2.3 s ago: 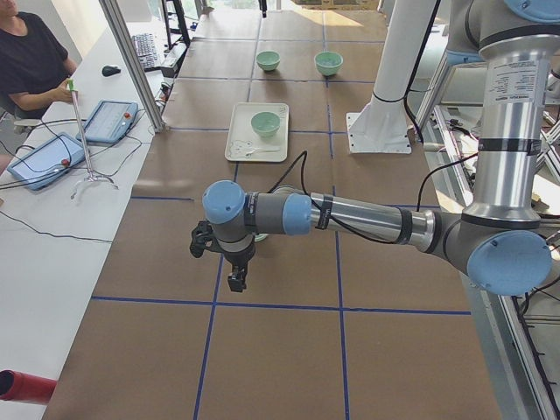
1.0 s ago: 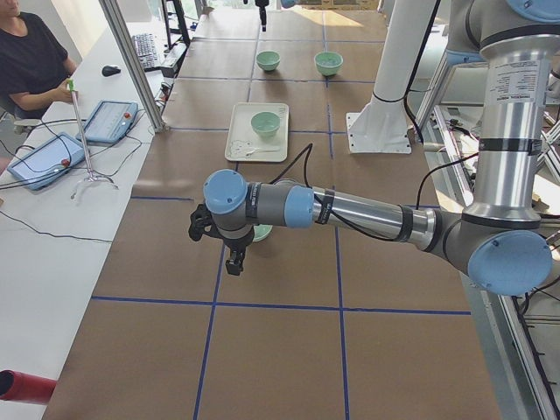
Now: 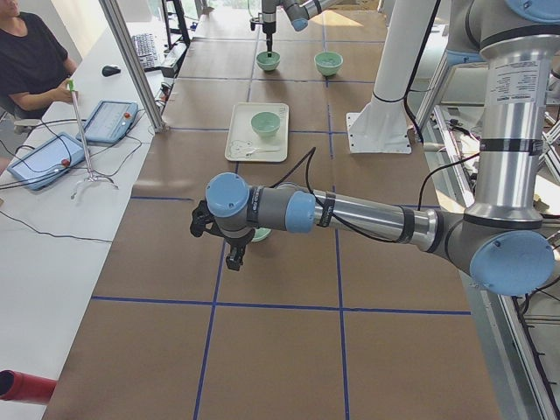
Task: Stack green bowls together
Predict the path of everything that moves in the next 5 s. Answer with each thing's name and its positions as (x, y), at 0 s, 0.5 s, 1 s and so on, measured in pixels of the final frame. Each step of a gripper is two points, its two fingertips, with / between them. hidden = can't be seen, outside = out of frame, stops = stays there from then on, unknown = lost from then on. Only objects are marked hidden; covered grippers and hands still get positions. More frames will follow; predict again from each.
green bowl: (268, 60) (266, 64) (264, 67) (264, 84) (264, 106) (264, 112) (264, 114) (264, 116) (265, 118) stops
robot's left gripper: (239, 262)/(249, 233) (239, 262)/(249, 233) (239, 262)/(249, 232) (239, 261)/(249, 231) (239, 260)/(248, 230) (239, 259)/(248, 230) (239, 259)/(248, 229) (239, 259)/(248, 229) (238, 251)/(249, 222) (246, 243)/(253, 217) (250, 248)/(255, 224)
robot's right gripper: (273, 64)/(273, 57) (273, 65)/(273, 63) (269, 67)/(269, 67) (273, 93)/(273, 93) (273, 112)/(273, 112) (273, 115)/(273, 115) (272, 116)/(273, 116) (272, 117)/(272, 117) (269, 118)/(273, 114) (259, 85)/(266, 81) (261, 69)/(267, 65)

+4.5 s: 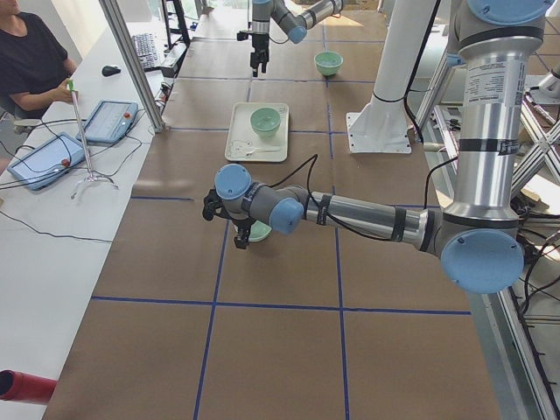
green bowl: (253, 228) (253, 228) (253, 228) (254, 226) (255, 223) (259, 178) (263, 133) (265, 122) stops
robot's left gripper: (246, 243)/(253, 217) (250, 249)/(255, 225) (251, 249)/(257, 226) (255, 247)/(260, 230) (257, 238)/(258, 235) (248, 191)/(248, 190) (265, 134)/(265, 133) (271, 124)/(270, 123) (268, 124)/(267, 123) (270, 129)/(268, 120) (263, 140)/(262, 121)
robot's right gripper: (259, 83)/(266, 79) (261, 68)/(267, 65) (262, 68)/(267, 65) (262, 69)/(267, 65) (262, 69)/(267, 65) (262, 68)/(267, 64) (263, 63)/(267, 58) (265, 61)/(269, 56) (265, 61)/(269, 56) (265, 61)/(269, 56) (262, 56)/(266, 51)

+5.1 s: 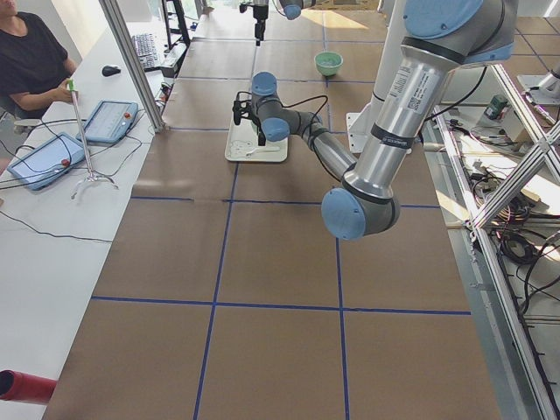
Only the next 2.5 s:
robot's left gripper: (260, 145)/(261, 126) (240, 201)/(250, 179) (222, 273)/(237, 248) (235, 284)/(245, 255) (243, 285)/(251, 255) (249, 288)/(255, 257)
robot's right gripper: (262, 53)/(265, 48) (260, 31)/(261, 26) (265, 16)/(264, 10) stops

